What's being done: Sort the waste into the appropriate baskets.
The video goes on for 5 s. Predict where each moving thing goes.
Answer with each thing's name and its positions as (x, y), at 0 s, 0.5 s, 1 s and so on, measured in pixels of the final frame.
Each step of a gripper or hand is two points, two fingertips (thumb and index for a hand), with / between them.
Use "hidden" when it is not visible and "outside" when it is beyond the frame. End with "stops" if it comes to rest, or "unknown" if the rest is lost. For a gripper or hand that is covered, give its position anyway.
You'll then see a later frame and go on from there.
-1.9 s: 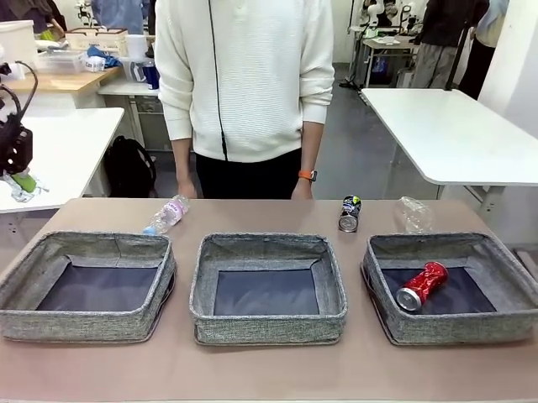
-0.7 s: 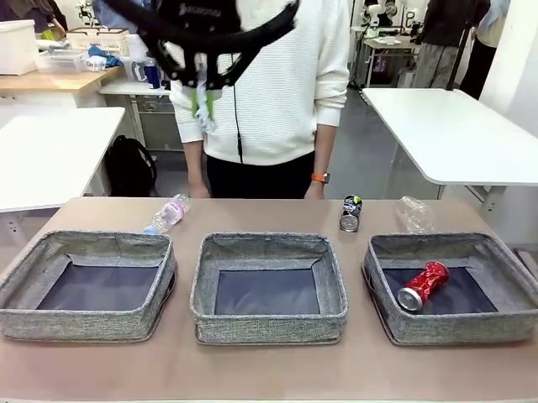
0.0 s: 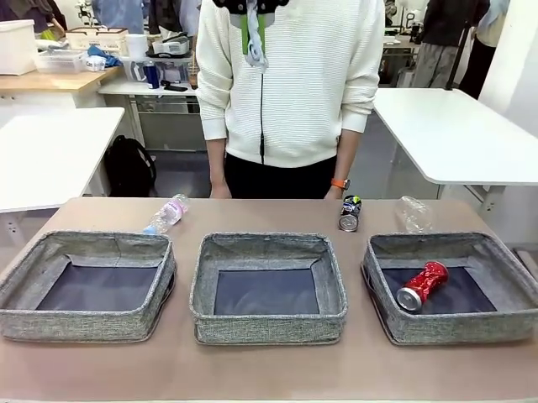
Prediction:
crumpled white tissue: (255, 37) (258, 34) (259, 36) (259, 37) (259, 37) (259, 37) (259, 37) (238, 39) (144, 86) (67, 178) (64, 223)
hand on the left: (230, 206)/(224, 216) (235, 206)/(230, 216) (228, 206)/(222, 216) (224, 201)/(221, 210) (232, 175)/(237, 178) (177, 171)/(142, 192) (166, 181)/(128, 201) stops
hand on the right: (323, 207)/(327, 219) (331, 208)/(336, 220) (319, 207)/(324, 219) stops
robot's left gripper: (260, 54)/(252, 54) (265, 52)/(257, 53) (265, 52)/(257, 53) (265, 52)/(257, 53) (265, 52)/(257, 53) (265, 52)/(257, 53) (265, 52)/(257, 53) (264, 53)/(256, 53) (163, 82)/(156, 82) (69, 198)/(62, 200) (68, 238)/(62, 240)

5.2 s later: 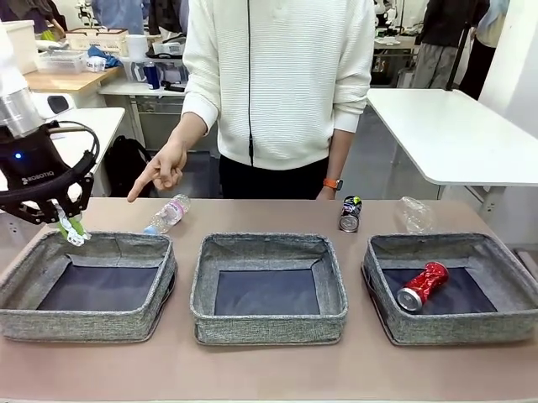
crumpled white tissue: (71, 226) (88, 265) (112, 295) stops
hand on the left: (165, 180)/(129, 201) (166, 181)/(129, 201) (181, 187)/(153, 206) (206, 198)/(191, 211) (218, 204)/(213, 215) (214, 205)/(208, 215) (212, 206)/(206, 216) (218, 206)/(213, 216) (225, 206)/(219, 216) stops
hand on the right: (315, 207)/(320, 219) (315, 207)/(320, 219) (310, 207)/(315, 219) (302, 206)/(307, 218) (298, 206)/(303, 218) (298, 206)/(303, 218) (298, 204)/(303, 216) (302, 194)/(302, 204) (305, 183)/(301, 191) (342, 170)/(358, 182) (367, 165)/(399, 180)
robot's left gripper: (77, 234)/(65, 237) (88, 223)/(59, 233) (101, 212)/(48, 229) (127, 183)/(84, 209) (36, 101)/(48, 162) outside outside/(8, 153) stops

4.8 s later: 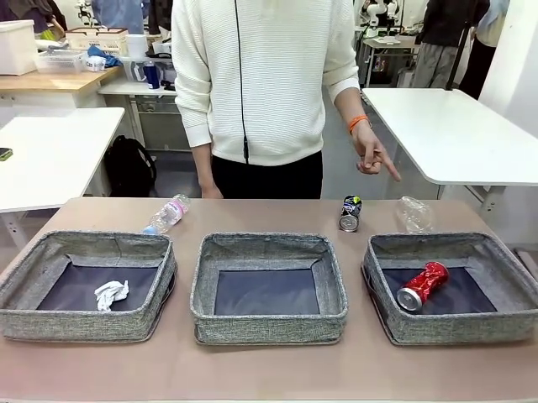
clear plastic cup: (415, 216) (415, 216) (415, 216) (415, 216) (415, 216) (415, 216) (415, 216) (418, 216) (423, 217) stops
robot's right gripper: outside outside (525, 210)/(489, 188) (491, 190)/(456, 179) (456, 175)/(423, 175) (449, 178)/(416, 177) (439, 193)/(408, 195) (438, 203)/(408, 205) (435, 216)/(405, 217) (433, 217)/(408, 218) (429, 219)/(416, 220)

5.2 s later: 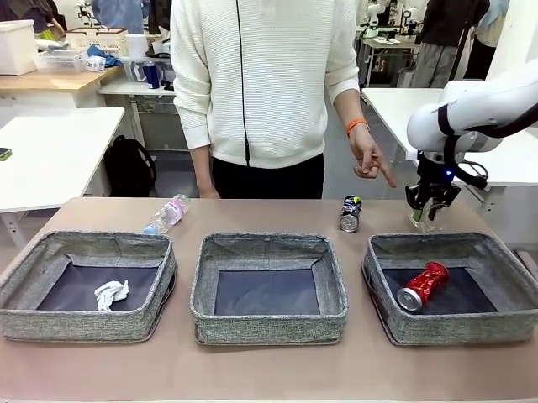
clear plastic cup: (428, 216) (431, 214) (450, 192) (465, 179) (454, 175) (402, 141) (360, 121) (318, 101) (292, 90) stops
hand on the left: (220, 207)/(214, 217) (220, 207)/(214, 217) (219, 207)/(213, 217) (210, 207)/(204, 217) (201, 207)/(195, 217) (198, 207)/(192, 217) (208, 207)/(203, 217) (218, 208)/(213, 218) (225, 208)/(220, 218) stops
hand on the right: (365, 170)/(395, 186) (366, 169)/(396, 184) (354, 175)/(376, 187) (319, 196)/(326, 205) (298, 205)/(304, 216) (298, 207)/(304, 217) (306, 207)/(311, 218) (313, 207)/(319, 219) (318, 207)/(323, 219) (317, 207)/(322, 219) (316, 204)/(320, 214)
robot's right gripper: (431, 218)/(417, 218) (432, 219)/(423, 219) (449, 191)/(438, 190) (465, 187)/(453, 186) (466, 185)/(452, 184) (409, 150)/(391, 148) (327, 144)/(308, 143) (308, 91)/(288, 88) (306, 102)/(285, 99) stops

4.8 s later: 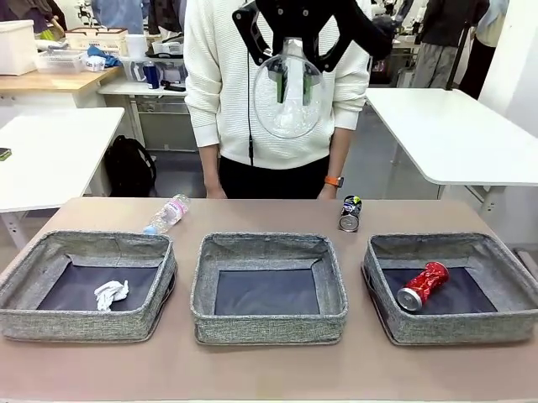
clear plastic cup: (290, 92) (290, 92) (290, 92) (290, 92) (290, 93) (293, 156) (299, 213) (304, 255) (307, 285) (307, 294) (307, 296)
hand on the right: (317, 207)/(322, 218) (314, 199)/(318, 208) (293, 166)/(286, 188) (260, 166)/(277, 198) (260, 167)/(277, 200) (260, 167)/(277, 199) (261, 169)/(278, 199) (261, 170)/(278, 199) (261, 171)/(278, 200) (262, 171)/(276, 201) (274, 180)/(285, 205)
robot's right gripper: (305, 102)/(285, 99) (305, 102)/(285, 99) (305, 102)/(285, 99) (305, 102)/(285, 99) (305, 102)/(285, 99) (300, 154)/(283, 152) (310, 226)/(296, 224) (308, 244)/(291, 241) (315, 243)/(284, 237) (325, 240)/(278, 231) (314, 221)/(271, 196)

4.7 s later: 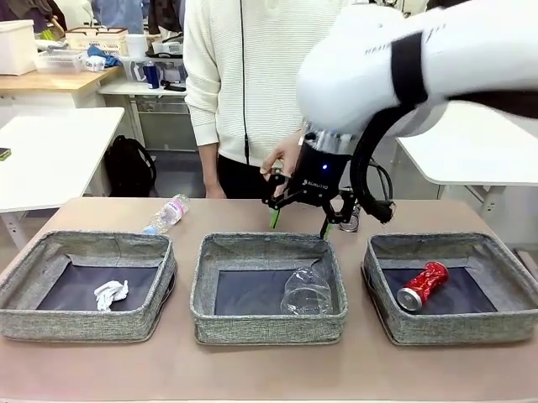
hand on the left: (225, 206)/(219, 216) (216, 206)/(210, 216) (206, 206)/(200, 216) (212, 206)/(206, 216) (222, 206)/(216, 216) (227, 206)/(221, 216) (229, 200)/(224, 210) (230, 174)/(226, 185) (222, 164)/(206, 180) (214, 154)/(185, 175) (215, 155)/(186, 176)
hand on the right: (262, 171)/(275, 201) (281, 187)/(291, 208) (300, 202)/(307, 214) (309, 205)/(314, 216) (314, 206)/(319, 217) stops
robot's left gripper: outside/(5, 152) outside/(5, 152) outside/(5, 152) outside/(5, 152) outside/(5, 152) outside/(5, 152) outside/(5, 152) outside/(5, 152) outside/(5, 152) outside/(11, 158) (116, 130)/(87, 148)
robot's right gripper: (323, 238)/(276, 227) (332, 208)/(299, 170) (370, 210)/(376, 146) (455, 146)/(468, 77) (443, 157)/(453, 92) stops

